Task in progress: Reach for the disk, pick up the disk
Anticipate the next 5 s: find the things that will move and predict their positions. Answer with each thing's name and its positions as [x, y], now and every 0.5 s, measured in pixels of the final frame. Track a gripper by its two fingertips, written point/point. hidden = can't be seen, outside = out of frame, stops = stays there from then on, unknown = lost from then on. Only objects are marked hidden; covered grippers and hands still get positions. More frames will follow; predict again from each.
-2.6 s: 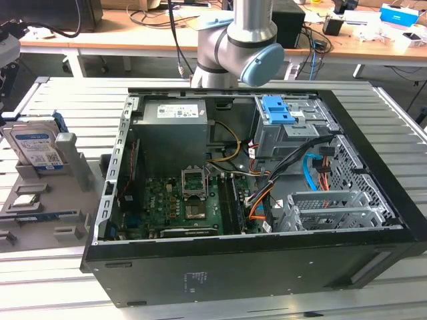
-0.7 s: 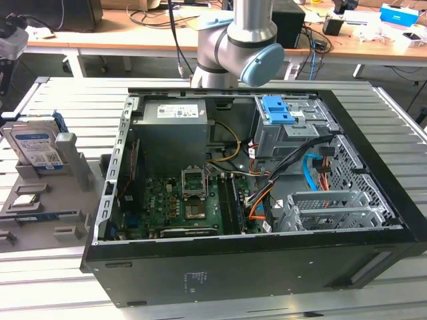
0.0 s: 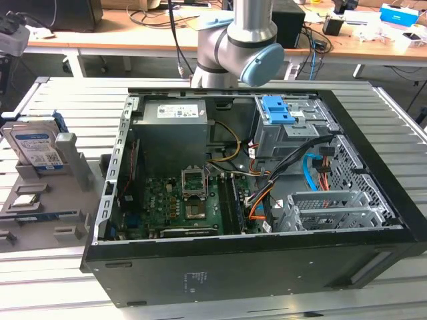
gripper: outside outside outside outside outside outside outside outside outside [3, 116]/outside [7, 111]/outside

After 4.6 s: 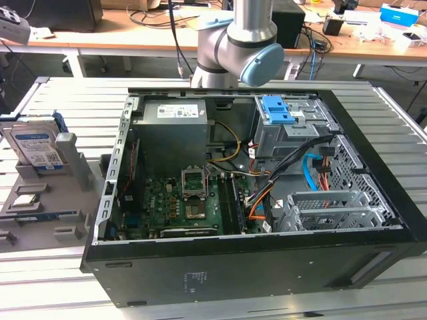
gripper: [3, 116]/outside [7, 110]/outside [12, 105]/outside [13, 103]/outside [15, 105]/[1, 123] [19, 110]/[5, 128] [21, 113]/[9, 130] [24, 119]/[13, 137] [26, 124]/[15, 141] [28, 127]/[17, 145] [28, 128]/[18, 145]

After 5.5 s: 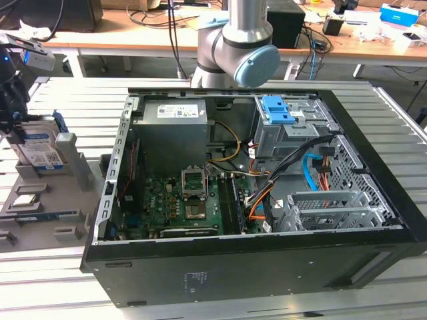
hard disk in blue caddy: [39, 147] [39, 146] [39, 146] [39, 146] [38, 145] [37, 143] [37, 141] [36, 138] [35, 135] [34, 131] [32, 127]
gripper: [27, 129]/[18, 145] [26, 133]/[21, 142] [26, 133]/[21, 142] [26, 133]/[21, 142] [26, 133]/[21, 142] [25, 130]/[19, 140] [24, 129]/[18, 138] [22, 125]/[16, 134] [19, 120]/[13, 129] [17, 117]/[11, 126] [16, 113]/[9, 123]

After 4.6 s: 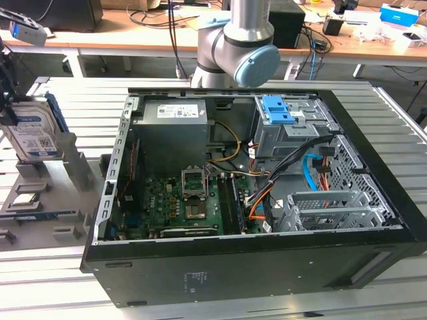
hard disk in blue caddy: [33, 131] [32, 127] [30, 122] [29, 118] [27, 114] [26, 110] [25, 105] [23, 99] [20, 91] [17, 85] [15, 79]
gripper: [17, 116]/[11, 125] [15, 112]/[9, 122] [13, 108]/[7, 118] [10, 102]/[4, 112] [9, 98]/[1, 108] [7, 94]/outside [4, 90]/outside [1, 83]/outside outside outside outside

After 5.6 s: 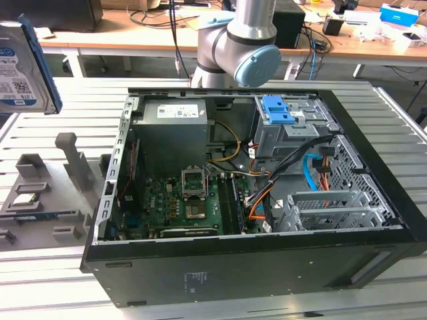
hard disk in blue caddy: [11, 69] [8, 62] [5, 54] [3, 46] [2, 43] [4, 41] [9, 41] [18, 41] [27, 41] [39, 42] [50, 42]
gripper: outside outside outside outside outside outside outside outside outside [16, 18]/[8, 25] [29, 18]/[21, 26]

